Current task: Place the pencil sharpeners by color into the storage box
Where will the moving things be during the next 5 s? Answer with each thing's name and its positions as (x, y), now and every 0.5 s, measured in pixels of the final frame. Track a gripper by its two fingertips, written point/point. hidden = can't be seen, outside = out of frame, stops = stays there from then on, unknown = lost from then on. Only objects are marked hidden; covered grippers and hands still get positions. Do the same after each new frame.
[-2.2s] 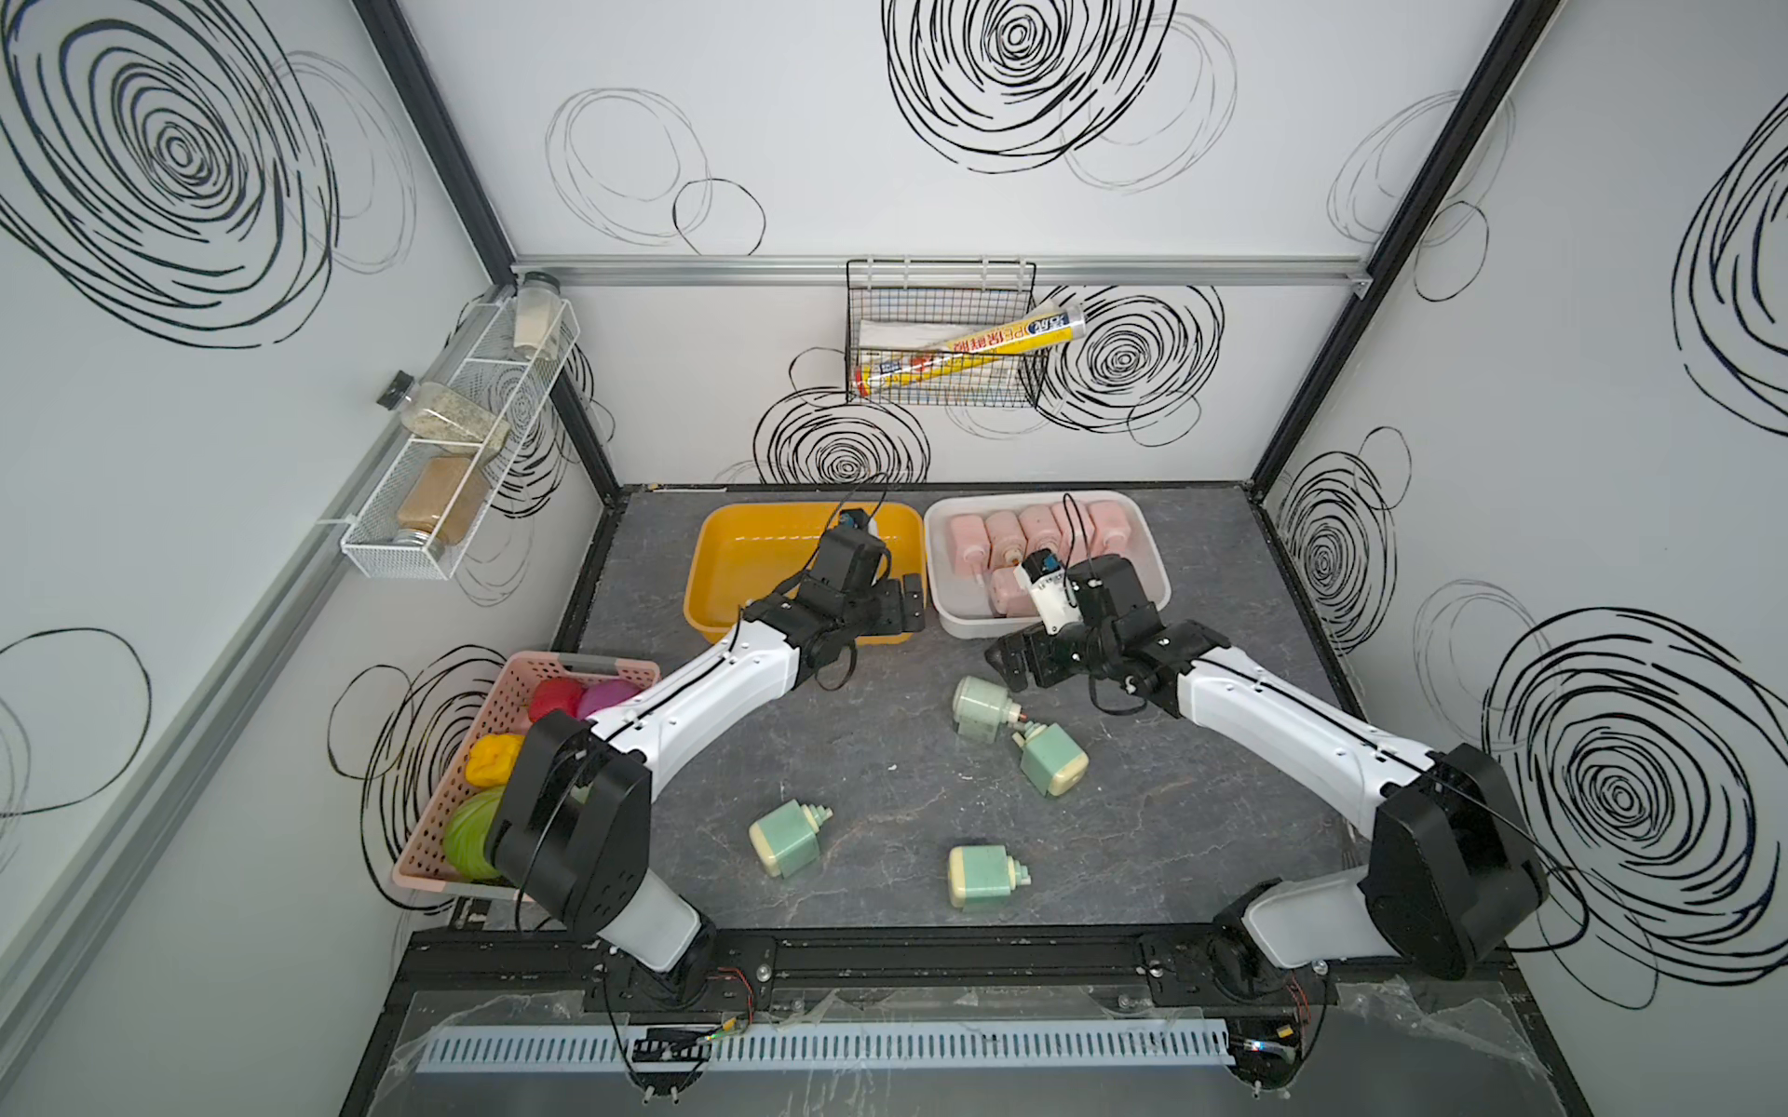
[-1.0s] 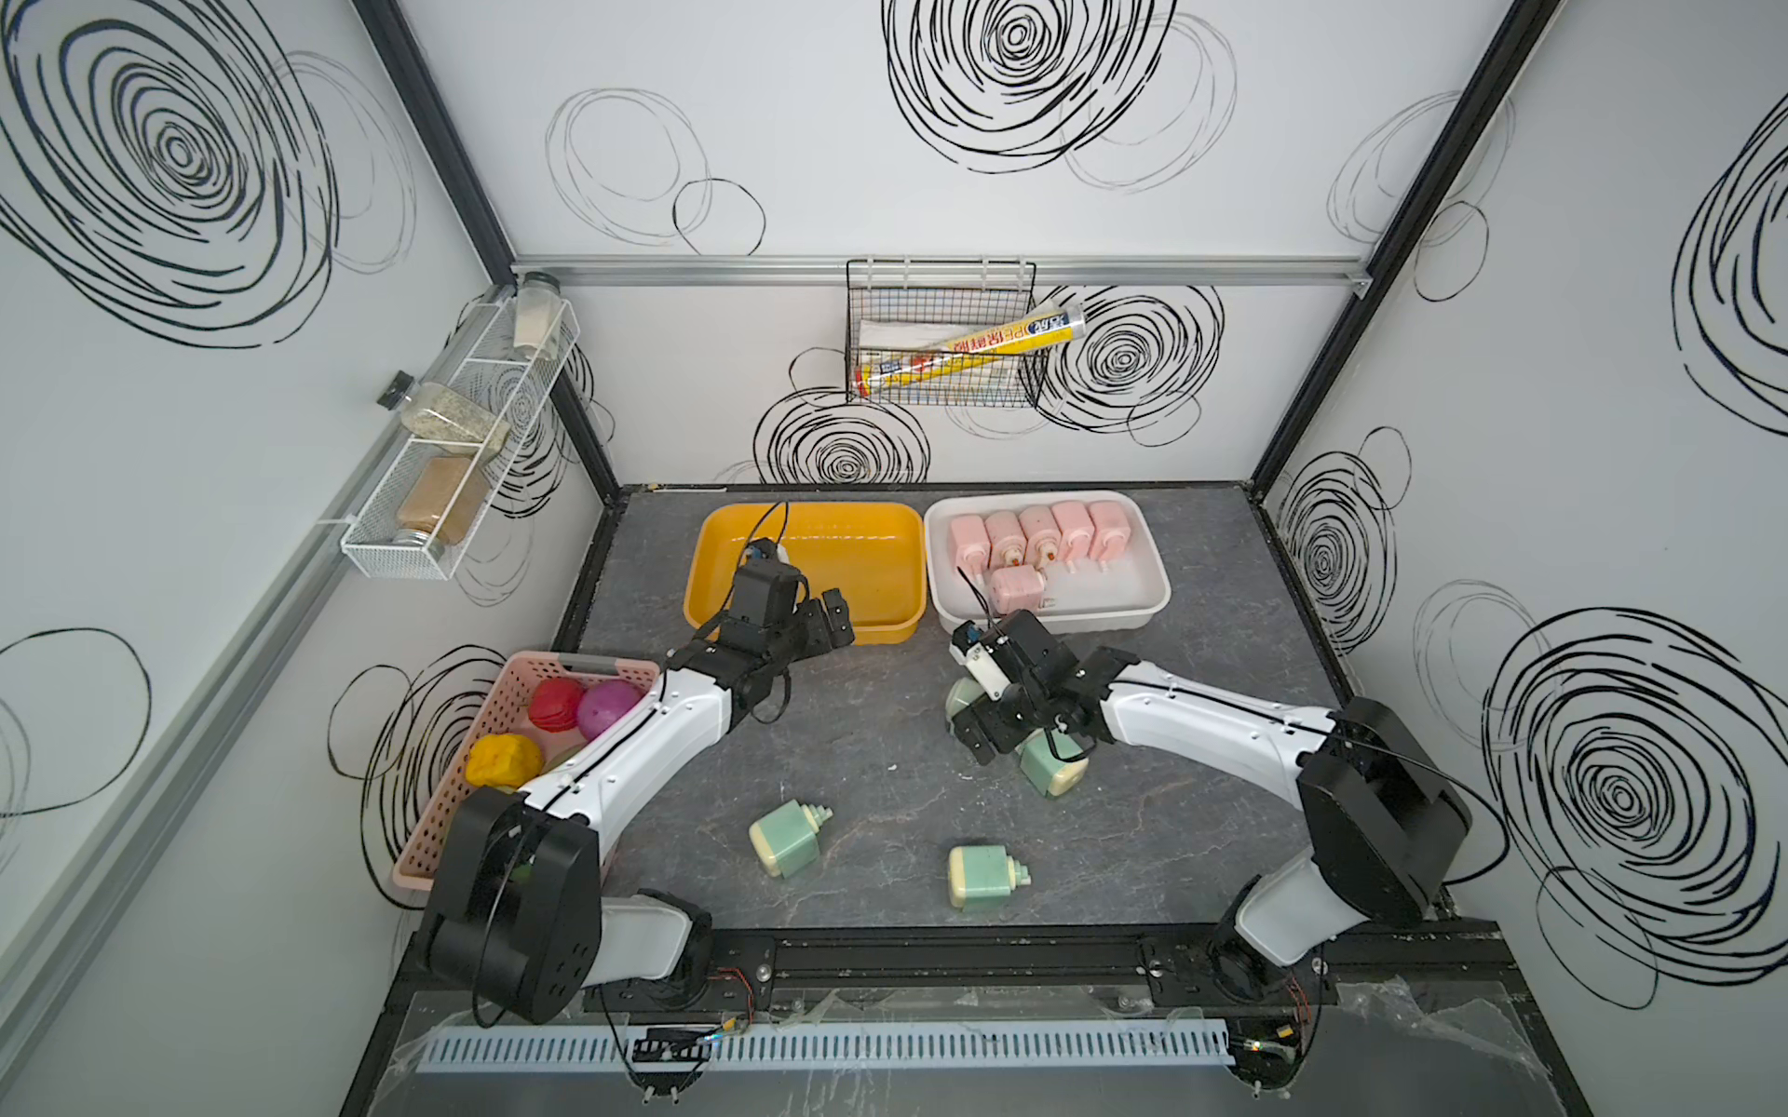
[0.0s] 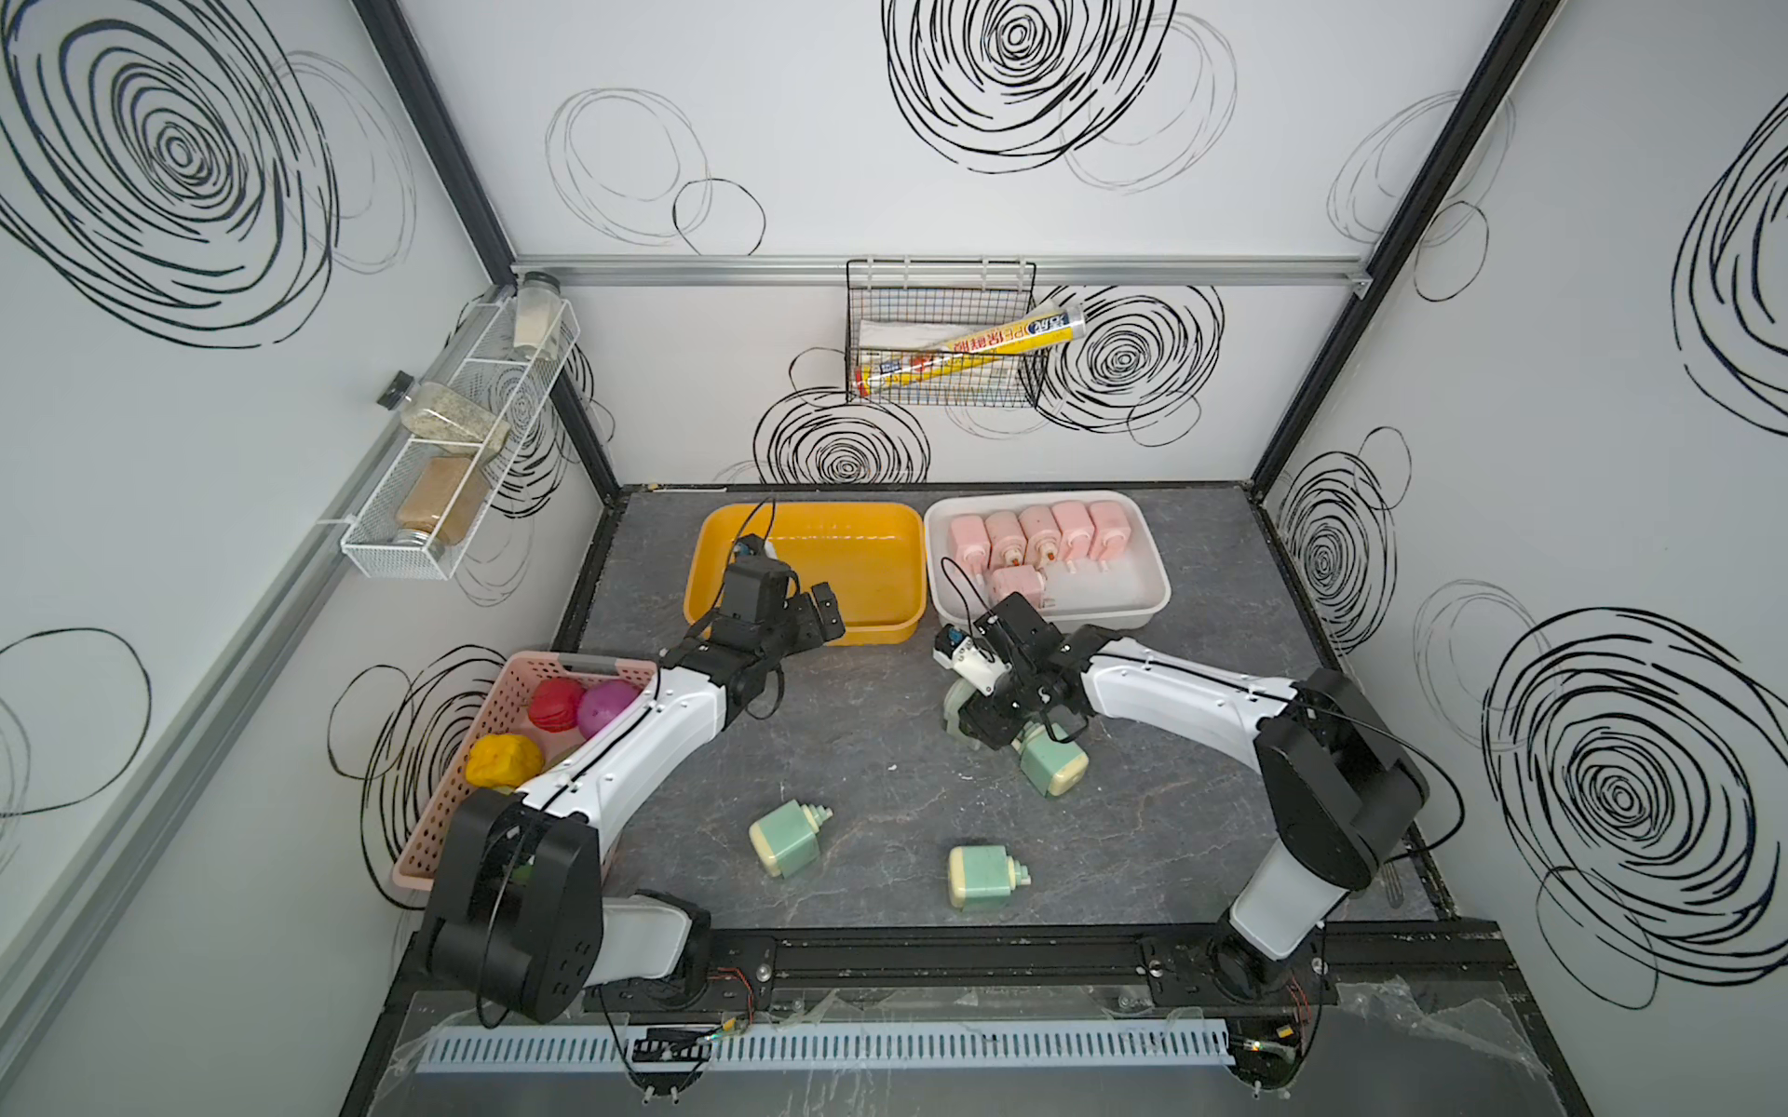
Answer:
green pencil sharpener: (978, 709) (932, 651) (886, 593) hidden hidden hidden hidden hidden hidden (880, 572) (880, 572)
left gripper: (827, 584)/(844, 634) (777, 549)/(795, 595) (728, 515)/(747, 555) stops
right gripper: (958, 720)/(992, 748) (914, 653)/(938, 686) (869, 586)/(885, 624) (865, 556)/(875, 595) (855, 551)/(859, 591) (853, 553)/(857, 594) (860, 554)/(866, 593) (857, 558)/(863, 598) (854, 558)/(860, 598) (853, 552)/(858, 595) (855, 534)/(859, 581)

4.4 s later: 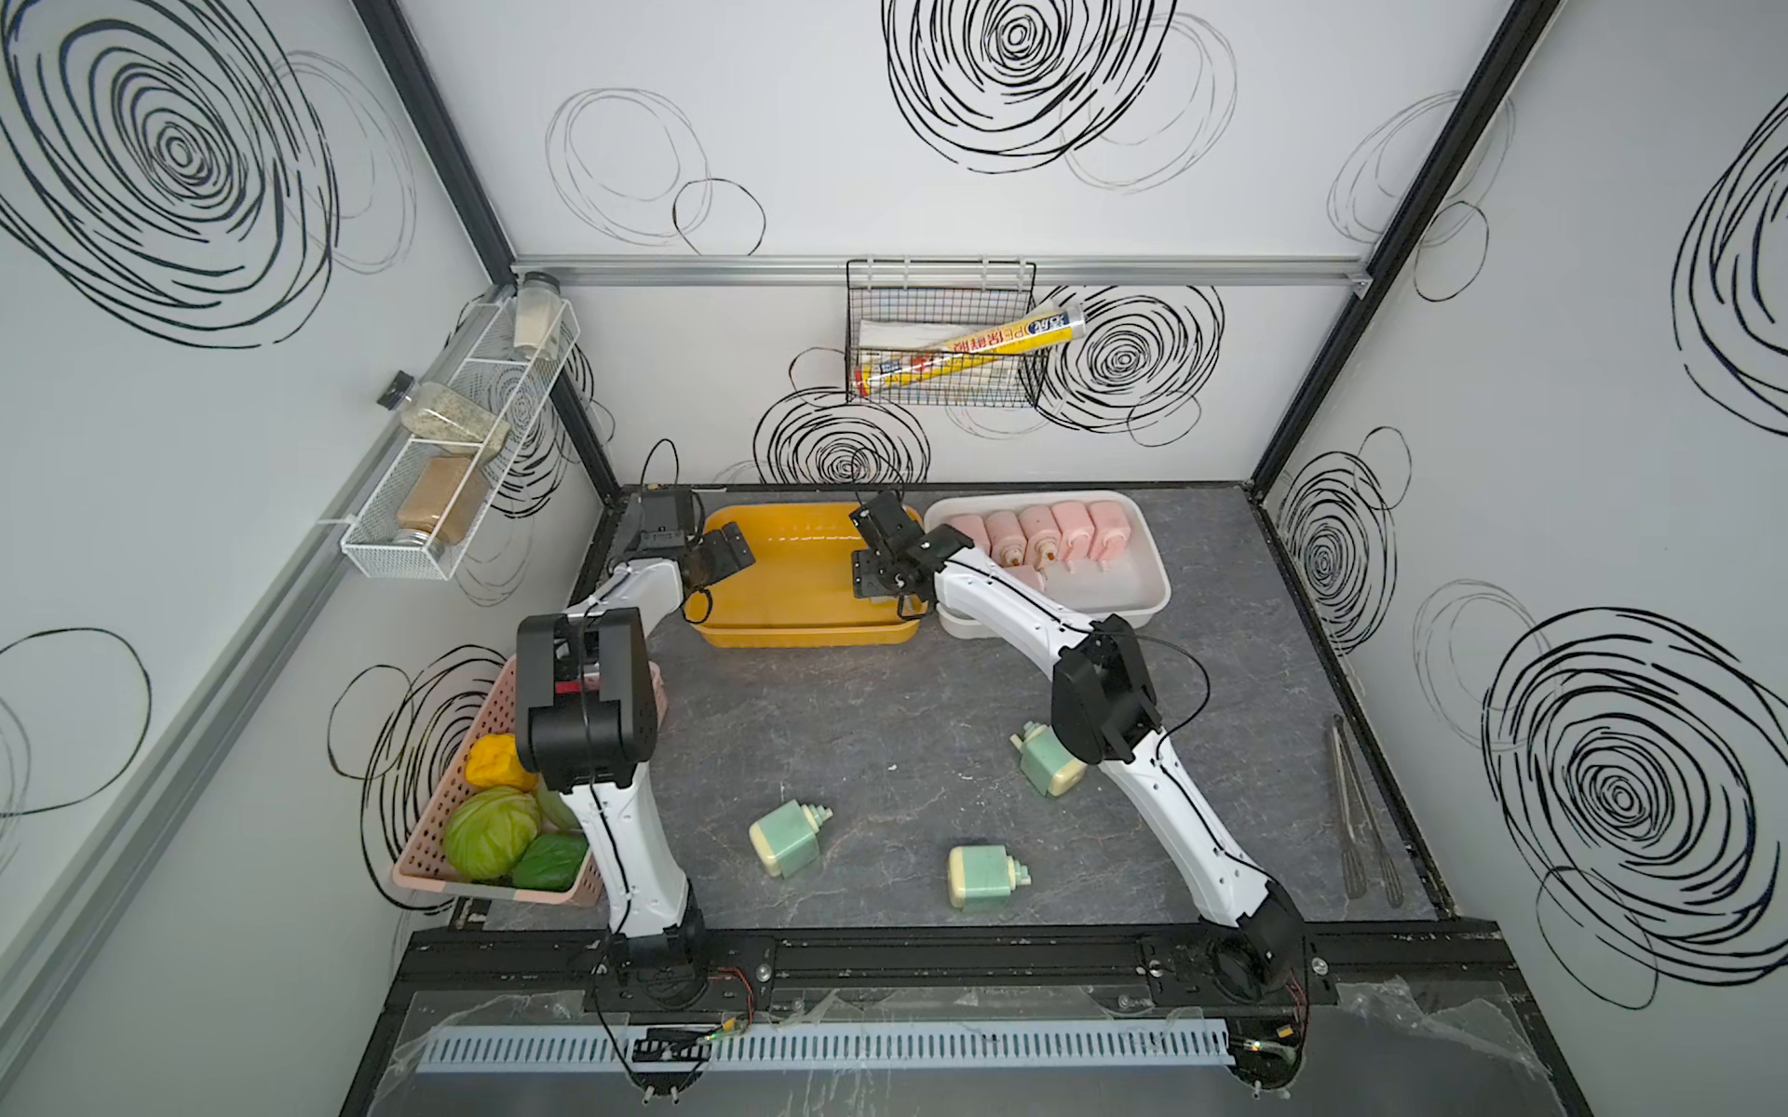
green pencil sharpener: (1050, 757) (1050, 757) (1050, 757) (1050, 757) (1050, 757) (1050, 757) (1050, 757) (1050, 757) (1042, 755) (1022, 749) (1001, 743)
left gripper: (735, 522)/(754, 561) (732, 514)/(750, 554) (729, 505)/(746, 547) (842, 578)/(827, 623) (934, 642)/(901, 693) (939, 670)/(950, 737) (941, 673)/(951, 740) (943, 677)/(952, 744) (947, 681)/(953, 750) (955, 688)/(954, 760) (962, 694)/(955, 770)
right gripper: (852, 556)/(858, 598) (855, 538)/(859, 584) (858, 519)/(861, 570) (969, 608)/(982, 657) (1054, 692)/(1076, 739) (1031, 760)/(1062, 804) (1032, 764)/(1062, 810) (1033, 768)/(1062, 815) (1029, 769)/(1060, 816) (1017, 764)/(1056, 810) (1005, 760)/(1053, 805)

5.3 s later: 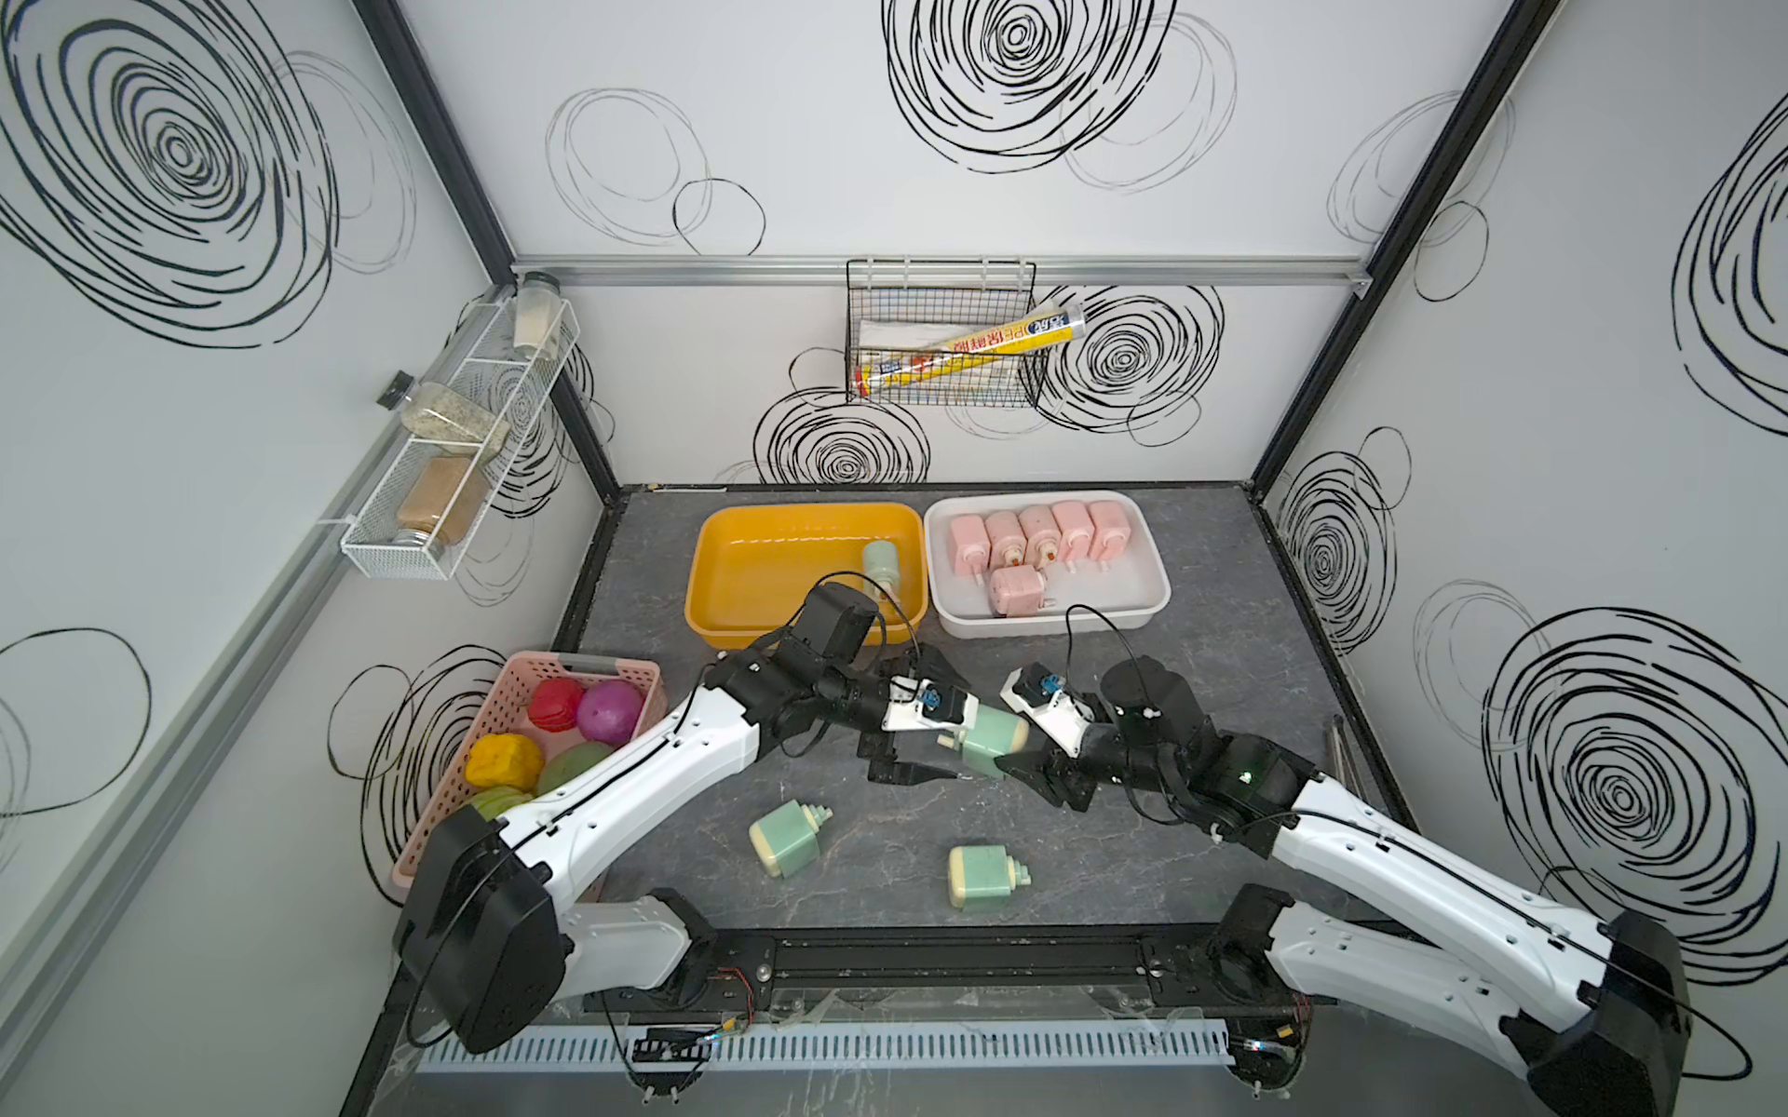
green pencil sharpener: (989, 740) (979, 737) (974, 737) (958, 716) (888, 626) (819, 536) (819, 531) (835, 567) stops
left gripper: (967, 698)/(956, 776) (982, 705)/(971, 773) (989, 712)/(975, 770) (971, 696)/(962, 745) (884, 613)/(897, 642) (796, 531)/(832, 539) (799, 519)/(835, 531) (821, 556)/(852, 564) stops
right gripper: (997, 757)/(1050, 801) (988, 756)/(1047, 798) (985, 755)/(1045, 796) (985, 747)/(1045, 791) (1008, 697)/(1046, 753) (1031, 648)/(1048, 715) (1039, 648)/(1053, 715) stops

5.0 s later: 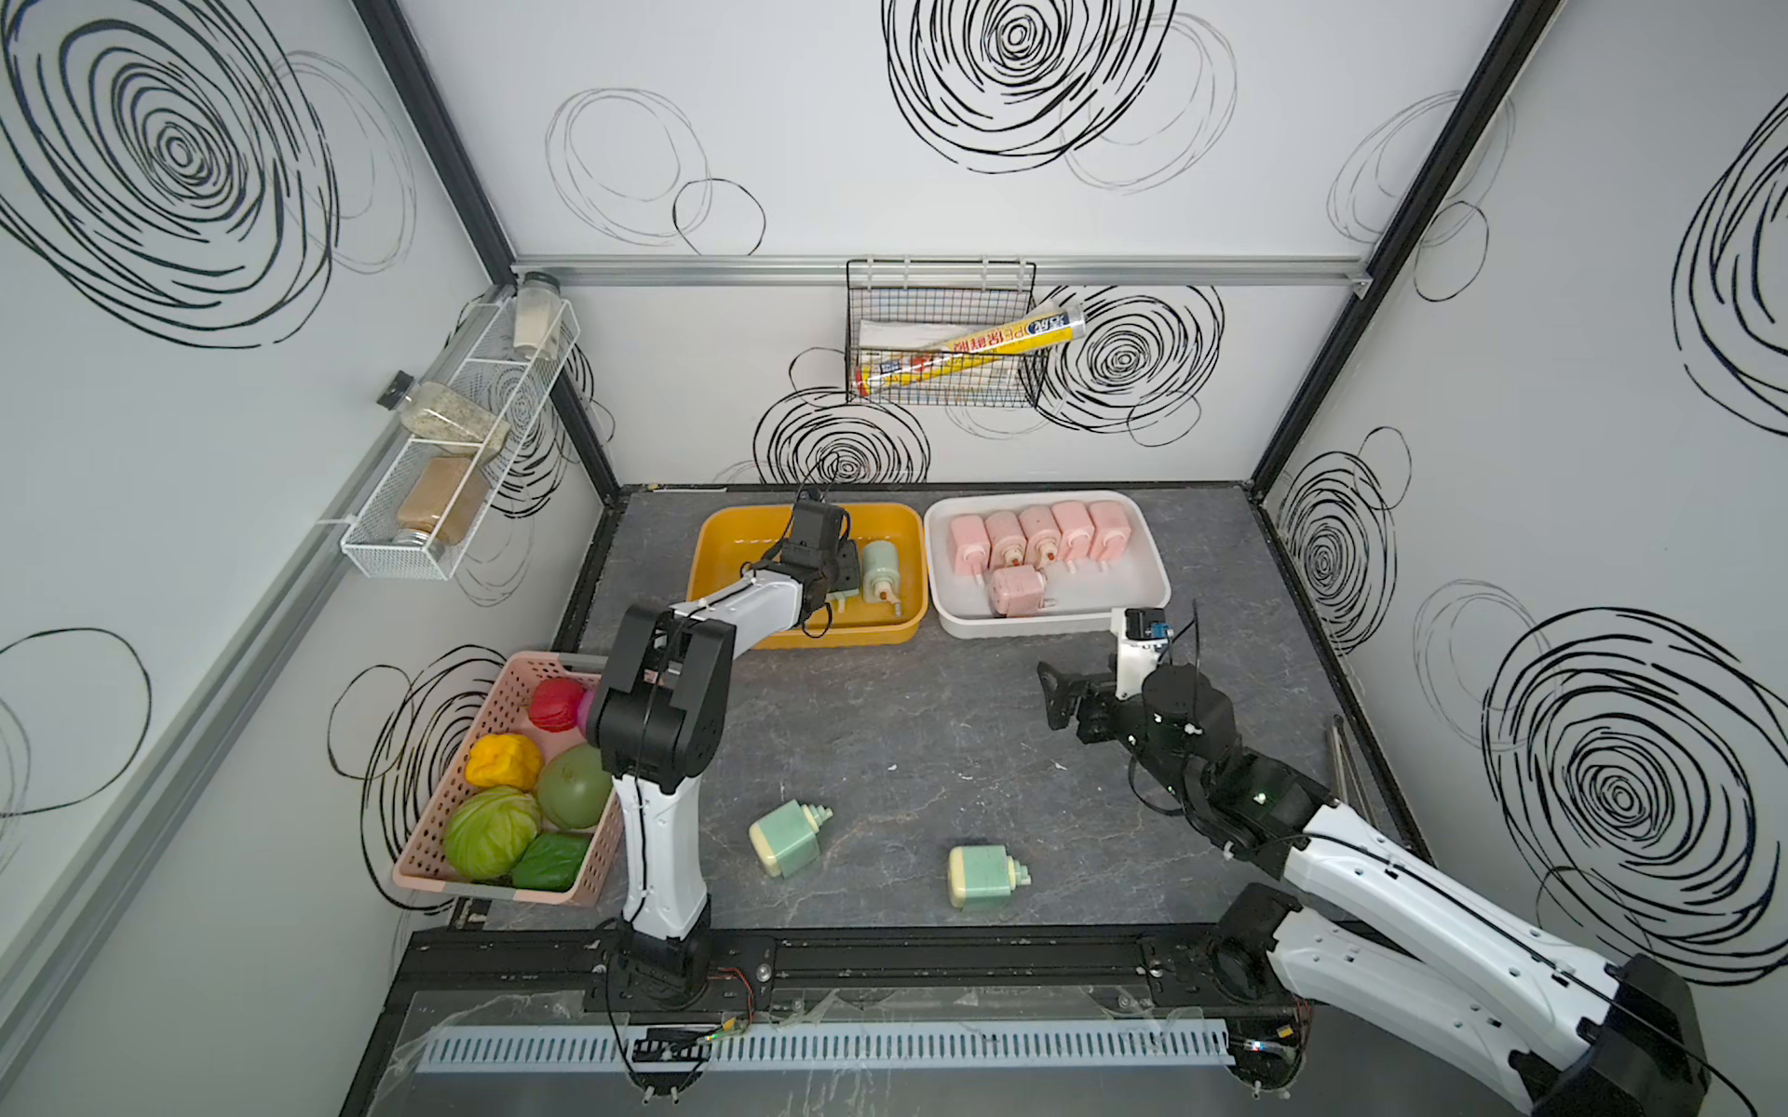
left gripper: (824, 564)/(858, 572) (852, 528)/(866, 570) (855, 517)/(869, 558) (855, 519)/(871, 561) (857, 522)/(874, 563) (846, 530)/(861, 573) (915, 629)/(907, 685) (958, 855)/(930, 916) (953, 891)/(928, 955) (967, 894)/(939, 955) (961, 877)/(936, 935)
right gripper: (1037, 662)/(1053, 729) (1039, 662)/(1056, 729) (1039, 662)/(1056, 729) (1039, 664)/(1056, 731) (1035, 673)/(1054, 738) (1015, 732)/(1053, 787) (1006, 775)/(1055, 818) (1000, 799)/(1048, 835) (1000, 801)/(1048, 838) (997, 810)/(1037, 843) (997, 821)/(1034, 855)

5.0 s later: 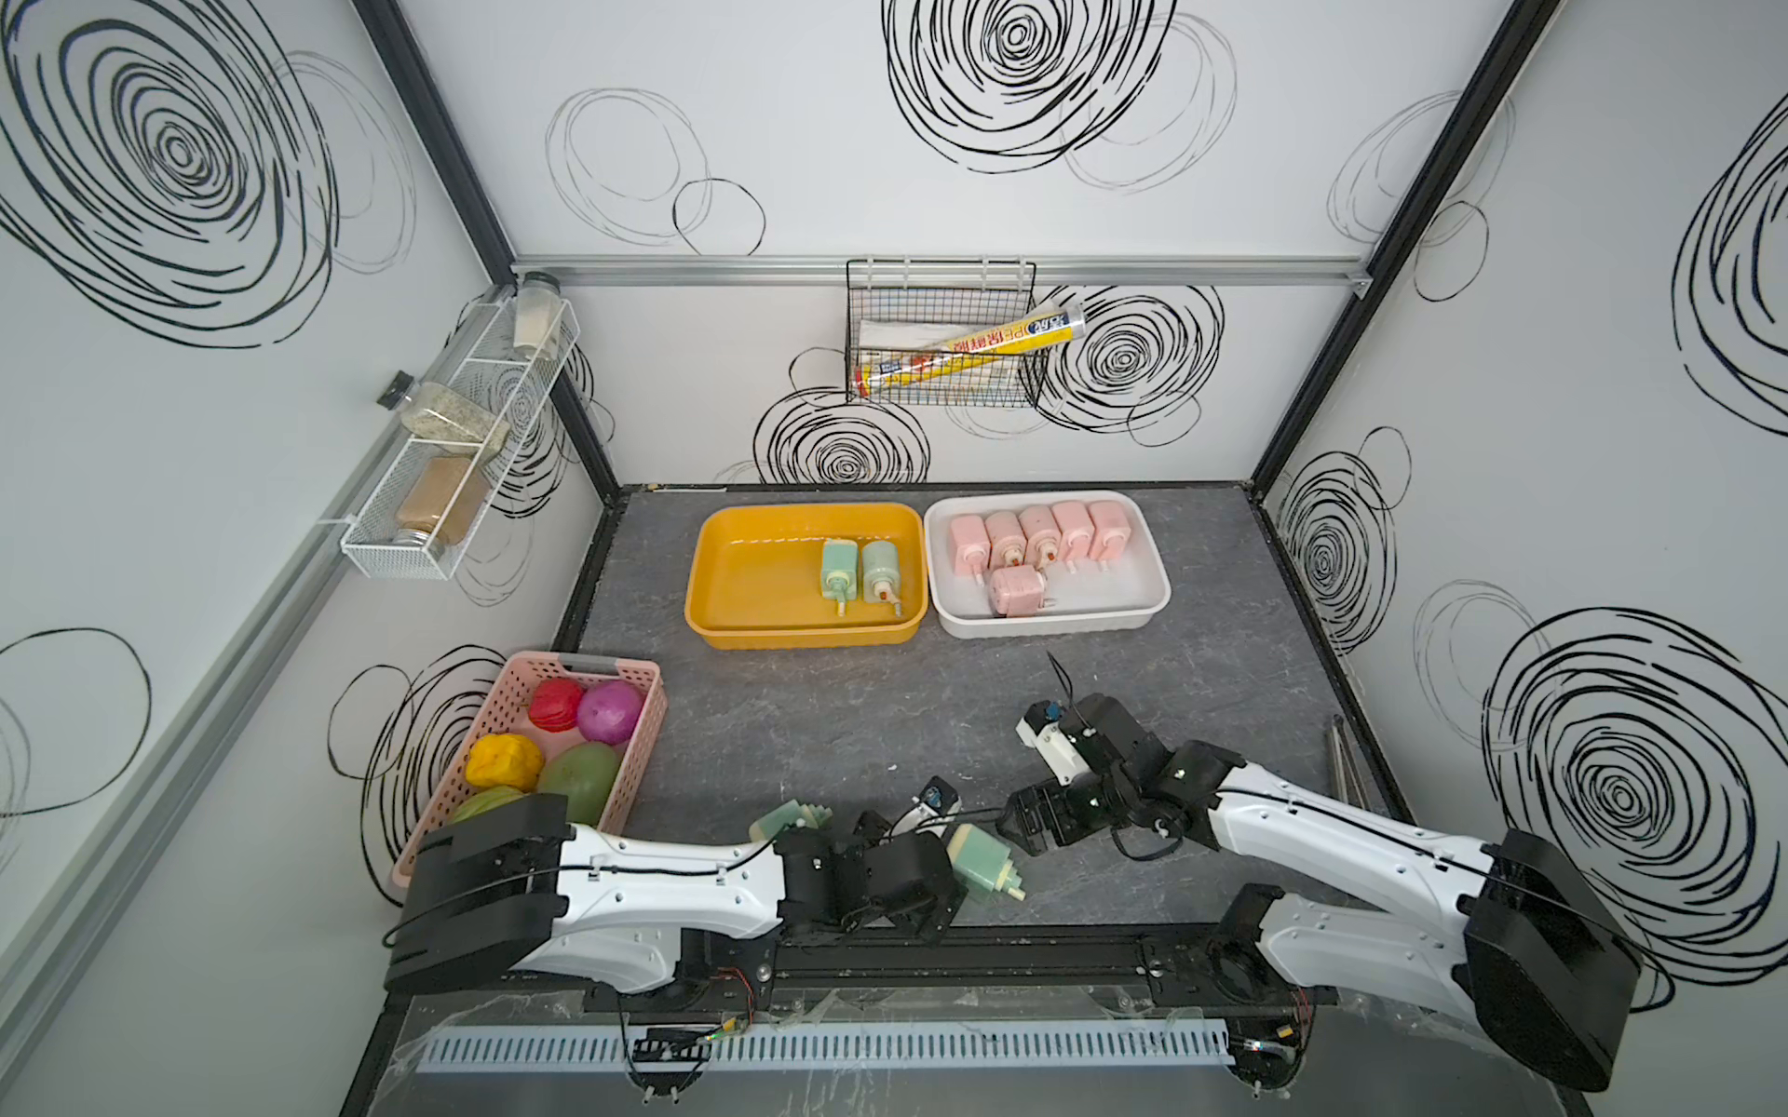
left gripper: (961, 877)/(936, 935) (961, 857)/(938, 913) (961, 837)/(941, 891) (954, 813)/(935, 867) (958, 835)/(967, 874) (966, 869)/(1006, 889) (964, 871)/(1013, 883) (964, 871)/(1014, 882) (944, 829)/(978, 844) (885, 745)/(920, 763) (819, 653)/(858, 673)
right gripper: (997, 821)/(1034, 855) (1002, 833)/(1037, 867) (1007, 844)/(1041, 880) (1015, 829)/(1047, 872) (1032, 796)/(1057, 845) (1045, 776)/(1064, 827) (1045, 776)/(1064, 827) (1043, 779)/(1064, 829) (1024, 779)/(1060, 832) (1006, 744)/(1045, 805) (989, 701)/(1028, 771)

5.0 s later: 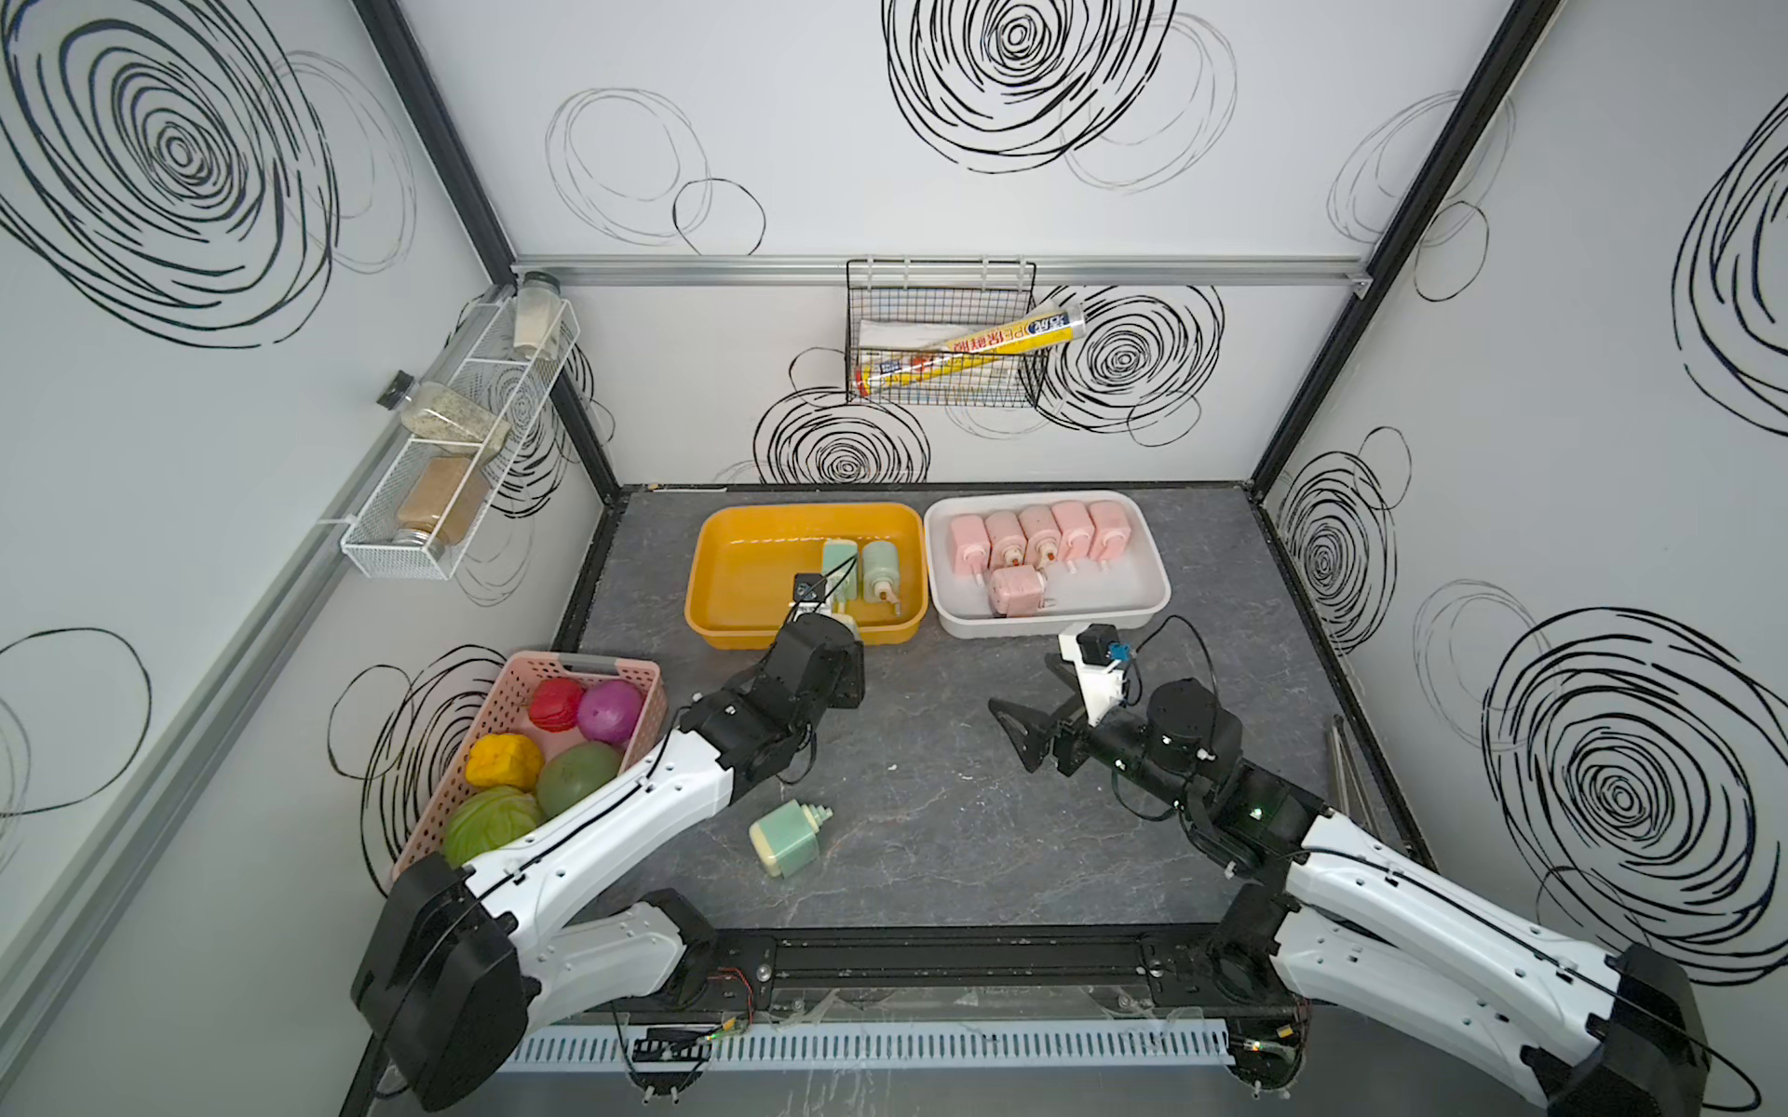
green pencil sharpener: hidden hidden (763, 563) (772, 556) (779, 560) (792, 570) (801, 571) (810, 572) (807, 572) (813, 572) hidden
left gripper: (819, 653)/(858, 673) (778, 601)/(816, 612) (749, 556)/(784, 562) (760, 546)/(792, 553) (771, 543)/(799, 556) (784, 549)/(811, 565) (796, 545)/(819, 567) (807, 542)/(827, 570) (816, 514)/(830, 558) (832, 525)/(844, 567) (841, 539)/(849, 586)
right gripper: (989, 701)/(1028, 771) (994, 696)/(1033, 766) (999, 693)/(1038, 764) (1007, 698)/(1044, 770) (1011, 700)/(1049, 772) (1014, 699)/(1050, 771) (1014, 700)/(1050, 772) (1014, 701)/(1050, 774) (1014, 701)/(1050, 771) (1011, 701)/(1048, 771) (967, 748)/(1020, 804)

